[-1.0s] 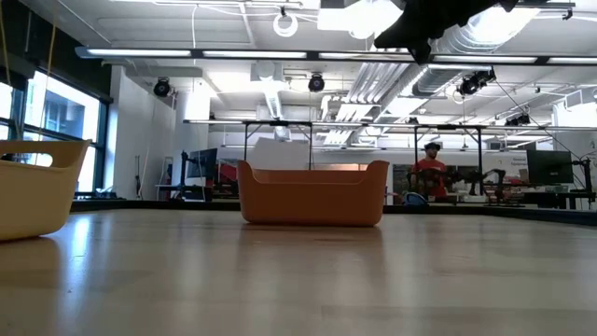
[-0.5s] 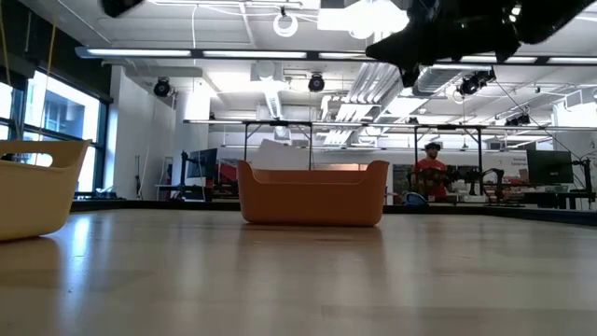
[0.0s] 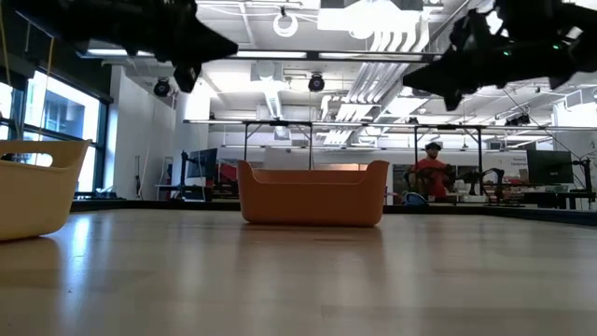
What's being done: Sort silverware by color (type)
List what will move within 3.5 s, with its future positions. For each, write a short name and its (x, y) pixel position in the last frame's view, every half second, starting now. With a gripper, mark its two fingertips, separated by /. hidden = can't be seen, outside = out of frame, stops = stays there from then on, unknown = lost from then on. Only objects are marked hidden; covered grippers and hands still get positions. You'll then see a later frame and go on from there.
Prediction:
robot's left gripper: (236, 47)/(236, 47) (203, 64)/(203, 64) (168, 91)/(168, 91) (162, 91)/(162, 91) (163, 97)/(163, 97) stops
robot's right gripper: (399, 80)/(399, 80) (443, 90)/(443, 90) (454, 95)/(454, 95) (451, 105)/(451, 105) stops

